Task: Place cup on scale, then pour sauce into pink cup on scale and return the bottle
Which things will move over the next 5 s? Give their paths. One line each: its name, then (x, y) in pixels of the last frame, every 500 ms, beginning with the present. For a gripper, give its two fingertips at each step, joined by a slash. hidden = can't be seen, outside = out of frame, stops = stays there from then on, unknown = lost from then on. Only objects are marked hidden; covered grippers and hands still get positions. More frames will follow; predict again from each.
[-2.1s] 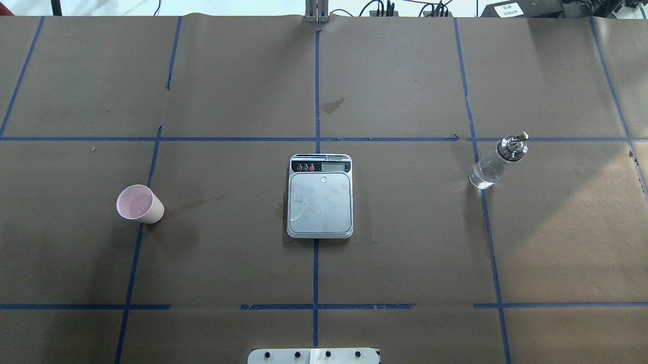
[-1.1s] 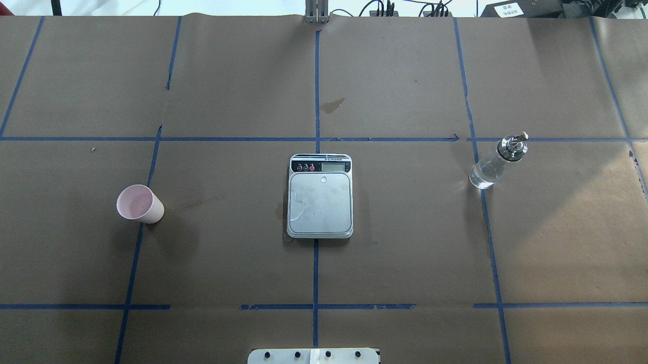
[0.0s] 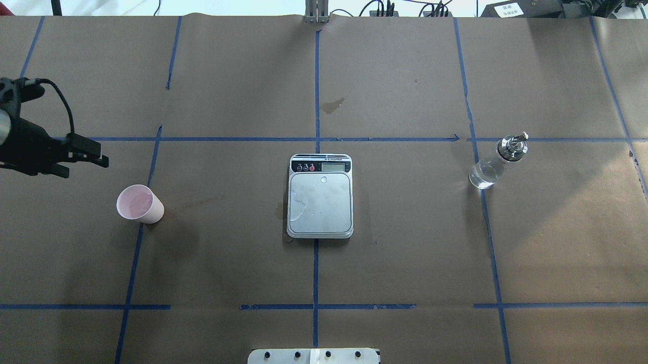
pink cup: (141, 204) (141, 204) (141, 204) (142, 204) (157, 183) (181, 148) (226, 140) (290, 168) (323, 188) (324, 195) (324, 194)
robot's left gripper: (67, 171)/(104, 162) (96, 198)/(133, 188) (107, 210)/(143, 201) (116, 212)/(140, 206) (127, 203)/(128, 203) (143, 161)/(144, 161) (234, 158)/(235, 157) (299, 187)/(300, 186) (309, 199)/(310, 198) (304, 206)/(317, 198) (278, 184)/(317, 162)
robot's right gripper: outside outside outside outside outside outside outside outside outside outside (647, 90)/outside

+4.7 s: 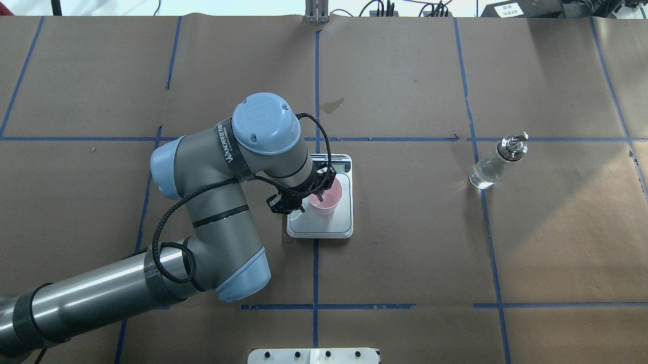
clear glass bottle with metal spout: (497, 163) (497, 163) (497, 163) (497, 163) (497, 163) (497, 163) (497, 163) (497, 163) (493, 155) (490, 144) (462, 119)
robot's left gripper: (297, 204)/(322, 189) (258, 160)/(300, 137) (203, 119)/(248, 101) (139, 94)/(186, 83) (46, 77)/(95, 81) outside/(40, 89) outside/(2, 91) stops
robot's right gripper: outside (634, 98)/outside (554, 148)/(602, 157) (505, 181)/(551, 189) (491, 179)/(535, 182) (482, 181)/(523, 182) (471, 180)/(510, 180) (471, 173)/(510, 173) (470, 160)/(503, 160) (469, 148)/(496, 147) (448, 132)/(475, 124)

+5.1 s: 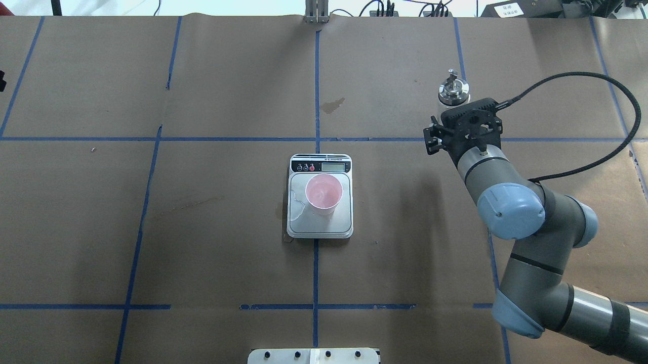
clear glass bottle with metal spout: (450, 109) (443, 115) (436, 121) (428, 135) (417, 147) (409, 149) (406, 150) (402, 154) (394, 159) (397, 157) (451, 136)
robot's left gripper: outside/(0, 88) outside outside outside outside outside outside outside outside outside outside
robot's right gripper: (434, 123)/(462, 114) (427, 111)/(452, 92) (435, 125)/(450, 102) (422, 145)/(434, 126) (418, 146)/(420, 128) (420, 141)/(415, 125) (418, 140)/(412, 123) (409, 150)/(411, 132) (394, 159)/(409, 141) (389, 153)/(415, 136) (438, 133)/(467, 124)

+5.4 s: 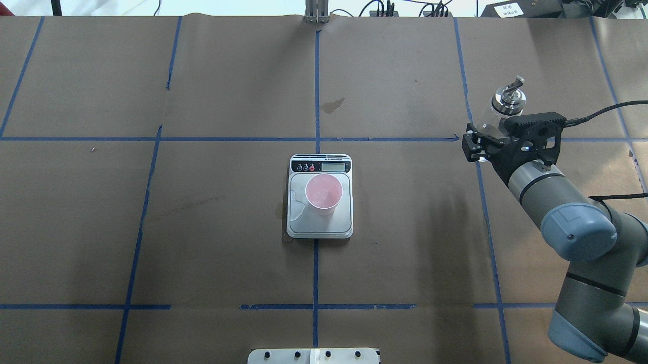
clear glass bottle with metal spout: (497, 118) (500, 135) (499, 147) (497, 153) (495, 157) stops
robot's right gripper: (470, 131)/(499, 129) (479, 141)/(505, 141) (472, 154)/(498, 153) (472, 156)/(498, 155) (469, 158)/(503, 155) (466, 164)/(502, 161) (480, 184)/(518, 179) (500, 224)/(539, 217) (526, 244)/(568, 239) (572, 210)/(614, 202) outside

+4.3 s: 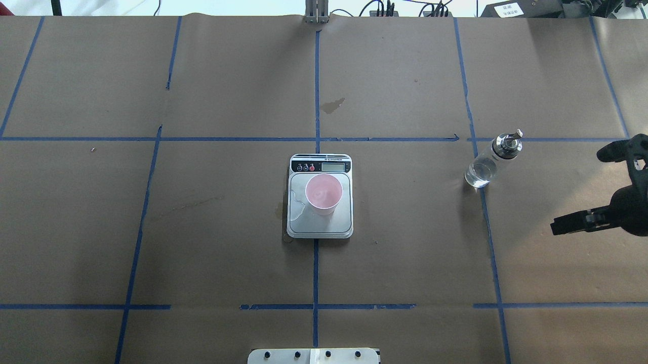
robot's right gripper: (549, 232)/(591, 226) (614, 179)/outside outside outside outside outside outside outside stops

